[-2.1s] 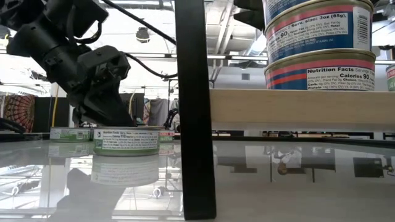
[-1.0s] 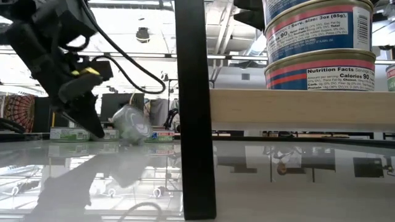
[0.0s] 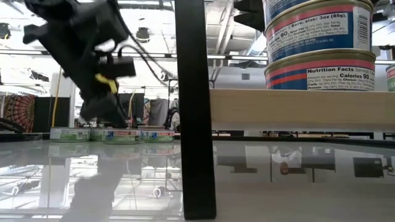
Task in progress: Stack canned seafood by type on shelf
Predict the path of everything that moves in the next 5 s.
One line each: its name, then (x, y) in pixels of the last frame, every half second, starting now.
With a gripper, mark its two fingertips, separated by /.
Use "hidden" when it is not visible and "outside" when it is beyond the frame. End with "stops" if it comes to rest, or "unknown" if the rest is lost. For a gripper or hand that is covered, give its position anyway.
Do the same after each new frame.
green-labelled tuna can: (122, 136) (134, 134) (146, 131) (160, 138) (151, 132) (138, 124) stops
robot's left gripper: (126, 117)/(126, 125) (116, 135)/(116, 136) (114, 132)/(114, 132) (139, 101)/(139, 101) (141, 131)/(141, 131) (122, 132)/(122, 132) (114, 117)/(114, 117) (120, 64)/(120, 64) (107, 36)/(107, 36) (95, 42)/(88, 39) (86, 40)/(79, 34)
robot's right gripper: (234, 13)/(234, 25) (234, 13)/(235, 25) (234, 13)/(235, 25) (234, 12)/(235, 24) (234, 15)/(235, 26) (234, 14)/(235, 26) (235, 26)/(236, 38) (189, 51)/(193, 62) (153, 65)/(165, 73) (135, 94)/(158, 101) (130, 94)/(156, 101)

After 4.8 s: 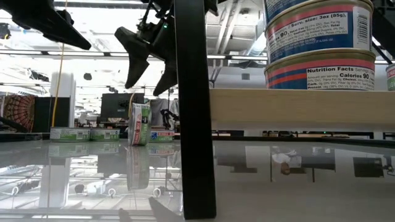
green-labelled tuna can: (139, 125) (139, 125) (140, 124) (140, 124) (140, 124) (175, 82) (216, 37) hidden hidden hidden hidden
robot's left gripper: (90, 44)/(83, 39) (85, 38)/(79, 32) (86, 38)/(79, 31) (85, 40)/(78, 33) (85, 40)/(78, 34) (81, 43)/(73, 37) (81, 51)/(74, 46) (84, 54)/(77, 50) (95, 43)/(93, 41) (105, 44)/(105, 41) (123, 19)/(122, 13)
robot's right gripper: (129, 94)/(156, 101) (129, 103)/(156, 109) (129, 107)/(155, 113) (125, 131)/(150, 134) (134, 130)/(147, 132) (169, 91)/(175, 94) (217, 44)/(218, 50) (287, 30)/(285, 37) (391, 21)/(381, 40) outside outside

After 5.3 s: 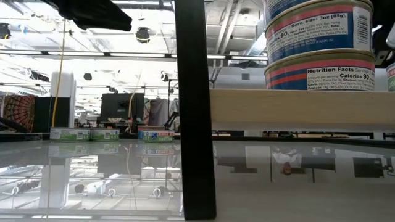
green-labelled tuna can: (394, 37) (393, 42) (392, 46) (394, 51) stops
robot's left gripper: (131, 25)/(132, 20) (136, 28)/(137, 23) (138, 30)/(139, 27) (139, 30)/(139, 27) (144, 80)/(146, 80) (146, 117)/(146, 121) (150, 107)/(149, 112) (154, 102)/(156, 106) (162, 101)/(164, 103) (161, 103)/(162, 105) (166, 98)/(168, 100)
robot's right gripper: outside outside outside outside (292, 63)/(291, 77) (230, 74)/(236, 80) (215, 69)/(222, 75) (208, 45)/(213, 52) (209, 55)/(215, 62) (206, 48)/(211, 54) (203, 39)/(208, 46)

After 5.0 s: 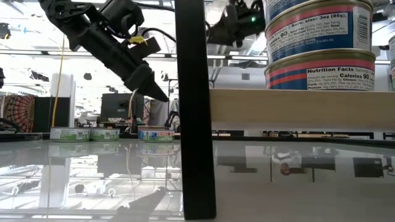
green-labelled tuna can: (159, 136) (159, 136) (159, 136) (159, 136) (159, 136) (159, 136) (157, 134) (155, 131) (151, 130) (141, 136) (140, 136)
robot's left gripper: (166, 98)/(168, 100) (164, 98)/(165, 101) (154, 106)/(155, 109) (153, 105)/(154, 109) (155, 107)/(154, 111) (149, 110)/(148, 116) (151, 120)/(149, 127) (147, 136)/(145, 141) (134, 143)/(134, 143) (127, 132)/(127, 132) (137, 121)/(137, 121)
robot's right gripper: (203, 39)/(208, 46) (212, 46)/(216, 51) (215, 48)/(220, 53) (212, 42)/(216, 48) (214, 46)/(217, 52) stops

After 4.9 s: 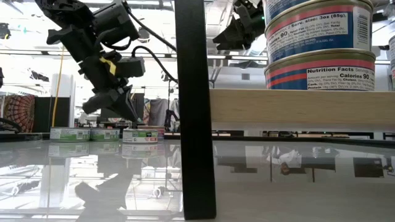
green-labelled tuna can: (140, 136) (140, 136) (139, 136) (132, 133) (136, 128) (145, 136) (144, 136) (143, 135) (133, 127) (126, 125) (125, 125)
robot's left gripper: (136, 120)/(136, 120) (140, 121)/(138, 129) (130, 131)/(126, 138) (123, 139)/(123, 139) (112, 146)/(112, 146) (114, 134)/(114, 134) (134, 116)/(134, 118) (128, 134)/(128, 135) (119, 139)/(119, 139) (109, 143)/(109, 143) (101, 134)/(101, 134)

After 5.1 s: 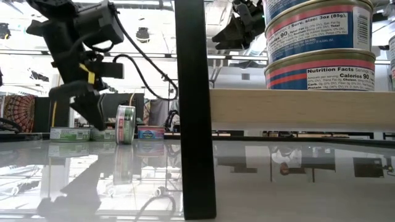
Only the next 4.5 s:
green-labelled tuna can: (125, 125) (125, 125) (125, 125) (125, 125) (125, 125) (125, 125) (125, 125) (125, 125) (118, 123) (116, 104)
robot's left gripper: (103, 130)/(103, 130) (112, 117)/(112, 118) (113, 117)/(110, 120) (115, 98)/(112, 101) (130, 86)/(125, 91) (145, 77)/(135, 83) (137, 103)/(109, 111) (134, 117)/(106, 122) (122, 123)/(111, 124) (128, 99)/(118, 103)
robot's right gripper: (213, 45)/(216, 52) (213, 46)/(216, 53) (213, 46)/(216, 53) (213, 46)/(216, 53) (213, 46)/(216, 53) (224, 53)/(227, 58) (245, 47)/(247, 52) (242, 42)/(243, 48) (240, 38)/(242, 44) (239, 37)/(241, 43)

